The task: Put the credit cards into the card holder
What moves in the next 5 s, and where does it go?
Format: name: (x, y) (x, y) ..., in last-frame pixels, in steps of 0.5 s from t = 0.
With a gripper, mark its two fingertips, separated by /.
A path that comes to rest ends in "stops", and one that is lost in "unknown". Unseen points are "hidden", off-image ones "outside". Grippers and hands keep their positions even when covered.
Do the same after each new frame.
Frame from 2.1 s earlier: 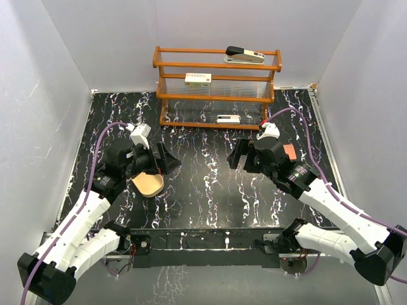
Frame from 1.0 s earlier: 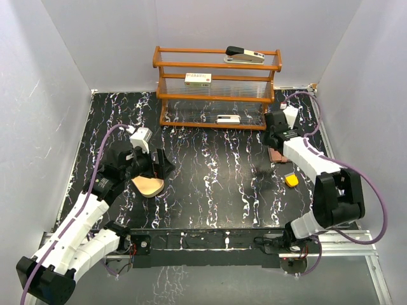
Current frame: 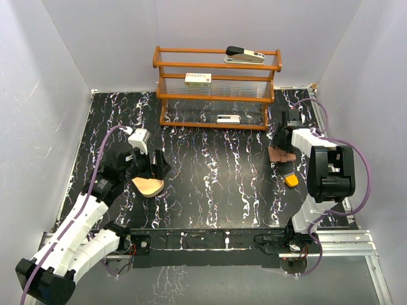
brown leather card holder: (282, 154) (267, 157) (236, 169) (219, 182) (218, 186) (217, 186) (216, 185) (213, 183) (209, 181) (202, 180) (198, 180)
robot's left gripper: (150, 163)/(170, 166) (150, 163)/(170, 166) (149, 163)/(170, 166) (147, 162)/(168, 165) (145, 161)/(167, 164) (146, 161)/(167, 165) (146, 161)/(167, 165) (146, 161)/(167, 165) (147, 162)/(168, 166) (160, 172)/(178, 173) (168, 175)/(183, 172)
robot's right gripper: (276, 148)/(287, 151) (265, 153)/(275, 155) (230, 165)/(240, 163) (212, 184)/(221, 179) (211, 180)/(221, 181) (215, 178)/(224, 181) (218, 181)/(225, 184) (222, 183)/(224, 183) (216, 178)/(217, 178) (206, 169)/(207, 168) (201, 163)/(202, 163)

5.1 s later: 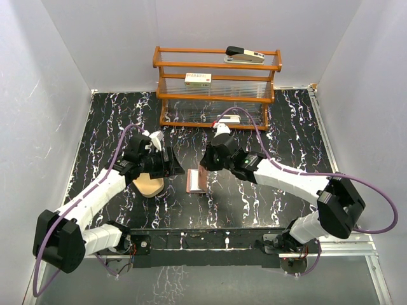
brown leather card holder: (197, 180) (204, 180) (210, 180) (211, 180) (206, 181) (207, 182) (207, 182) (208, 183) (209, 182) (210, 182) (211, 187)
robot's left gripper: (170, 174)/(184, 171) (173, 177)/(185, 173) (182, 176)/(192, 172) (188, 177)/(198, 171) (189, 179)/(199, 173) (190, 179)/(198, 174) (189, 182)/(198, 176) (189, 183)/(198, 177) (194, 185)/(200, 181) (200, 181)/(200, 180) (200, 187)/(200, 186)
robot's right gripper: (202, 162)/(203, 162) (221, 168)/(222, 168) (230, 173)/(231, 173) (224, 173)/(225, 173) (215, 168)/(216, 168) (208, 163)/(209, 164) (220, 171)/(221, 172) (230, 177)/(231, 177) (231, 177)/(232, 177) (233, 180)/(234, 180) (222, 170)/(233, 171)

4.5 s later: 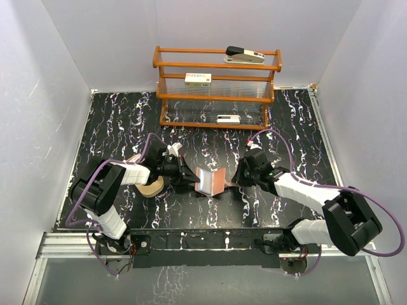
brown leather card holder: (211, 182) (211, 187) (211, 193) (214, 194) (215, 195) (215, 195) (215, 196) (213, 196) (212, 195) (212, 196) (213, 198)
robot's left gripper: (200, 181)/(200, 180) (200, 187)/(200, 187) (200, 191)/(201, 191) (201, 192)/(202, 192) (203, 190)/(204, 190) (201, 193)/(204, 191) (199, 194)/(205, 190) (199, 194)/(205, 190) (200, 193)/(201, 193) (198, 195)/(202, 192) (197, 193)/(204, 190)
robot's right gripper: (233, 180)/(235, 180) (221, 171)/(232, 172) (206, 190)/(215, 190) (213, 198)/(219, 197) (214, 198)/(219, 197) (215, 197)/(220, 197) (212, 199)/(217, 199) (206, 193)/(211, 193) (206, 194)/(210, 194) (209, 195)/(214, 195) (212, 197)/(217, 196)

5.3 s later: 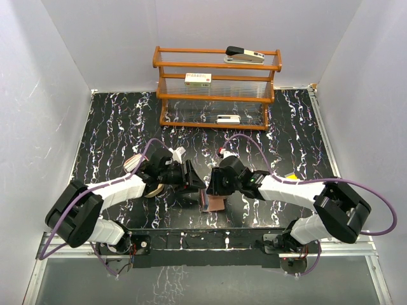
robot's left gripper: (198, 190)/(206, 186) (196, 194)/(203, 191) (199, 193)/(200, 192) (203, 192)/(205, 191) (202, 194)/(205, 192) (203, 193)/(204, 192) stops

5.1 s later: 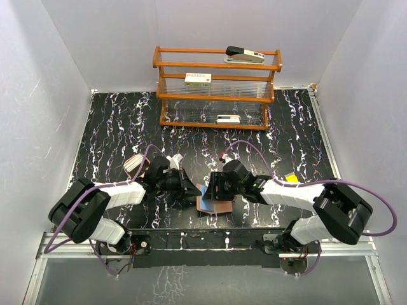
robot's right gripper: (204, 197)/(212, 198) (214, 197)/(223, 197) (212, 190)/(221, 190) (203, 197)/(213, 196) (205, 198)/(214, 198) (207, 199)/(216, 199) (213, 200)/(222, 199) (202, 193)/(211, 193) (204, 199)/(214, 198) (218, 199)/(228, 199) (217, 188)/(227, 187)

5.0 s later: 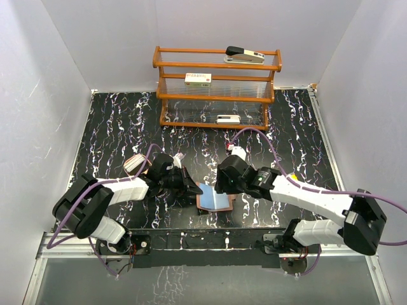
robot's left gripper: (202, 192)/(203, 192) (196, 195)/(202, 191) (170, 170)/(181, 165) (142, 161)/(156, 161) (132, 160)/(148, 163) (126, 149)/(146, 158) (126, 150)/(144, 161) (126, 153)/(143, 164) (125, 151)/(139, 161) (125, 154)/(140, 166) (127, 157)/(138, 166)
robot's right gripper: (216, 188)/(226, 187) (209, 192)/(219, 192) (206, 196)/(218, 195) (203, 196)/(216, 196) (203, 197)/(215, 196) stops

